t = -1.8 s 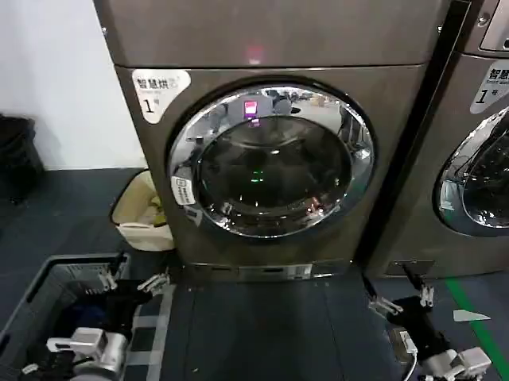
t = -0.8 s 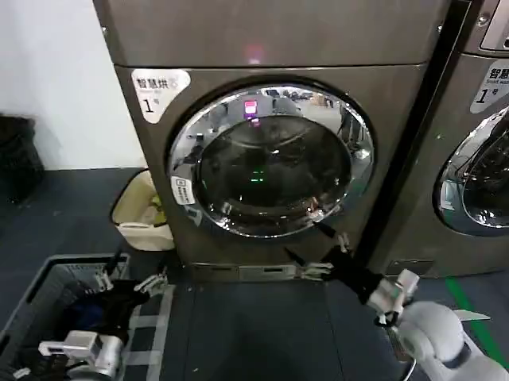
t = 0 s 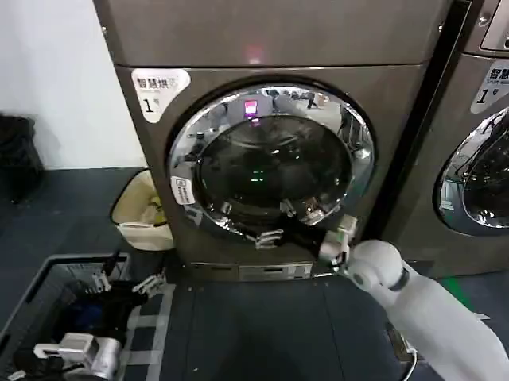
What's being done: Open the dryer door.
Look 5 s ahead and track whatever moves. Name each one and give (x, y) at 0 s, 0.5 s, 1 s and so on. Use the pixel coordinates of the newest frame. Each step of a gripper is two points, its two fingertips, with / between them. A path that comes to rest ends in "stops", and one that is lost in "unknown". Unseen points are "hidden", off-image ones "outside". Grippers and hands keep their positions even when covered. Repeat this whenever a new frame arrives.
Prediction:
round chrome and glass dryer door: (270, 162) (270, 162) (270, 162) (270, 162) (270, 162) (269, 162) (266, 167) (264, 176) (265, 198) (283, 220) (305, 231)
robot's left gripper: (121, 241)/(158, 242) (121, 241)/(158, 242) (121, 241)/(158, 242) (121, 240)/(158, 241) (120, 239)/(158, 241) (114, 244)/(153, 246) (102, 248)/(139, 251) (80, 243)/(117, 247) (98, 229)/(131, 237) (136, 220)/(165, 236) (178, 223)/(202, 247)
robot's right gripper: (217, 213)/(234, 189) (196, 212)/(212, 189) (180, 209)/(197, 185) (166, 204)/(184, 181) (155, 202)/(172, 180) (141, 206)/(159, 183) (139, 222)/(154, 196) (140, 253)/(152, 220) (159, 308)/(162, 264) (215, 379)/(204, 324) outside/(268, 367)

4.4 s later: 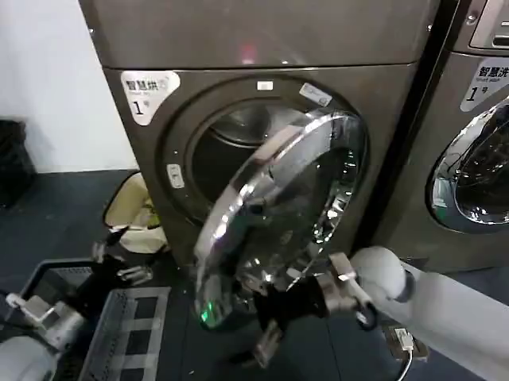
round chrome and glass dryer door: (279, 218) (301, 229) (322, 239) (336, 246) (345, 247) (384, 251) (422, 256) (446, 252) (462, 239) (475, 220) (476, 203)
robot's left gripper: (127, 220)/(157, 235) (168, 220)/(193, 242) (216, 236)/(236, 267) (253, 241)/(272, 277) (282, 243)/(299, 282) (313, 249)/(330, 291) (354, 252)/(371, 298) (389, 248)/(407, 293) (428, 229)/(447, 270) (426, 204)/(447, 238) (426, 199)/(449, 231)
robot's right gripper: (203, 367)/(194, 313) outside/(255, 361) (321, 364)/(306, 313) (387, 315)/(381, 278) (477, 275)/(491, 252) outside outside outside outside outside outside

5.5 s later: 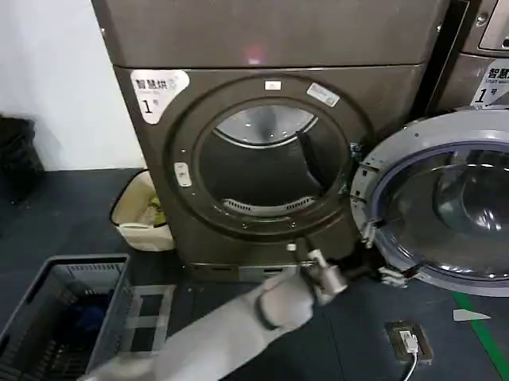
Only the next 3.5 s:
robot's left gripper: (411, 214)/(434, 248) (350, 240)/(370, 276) (233, 239)/(255, 262) (142, 263)/(168, 271) (74, 303)/(105, 295) (55, 320)/(87, 307) (51, 321)/(83, 307) (48, 319)/(80, 304)

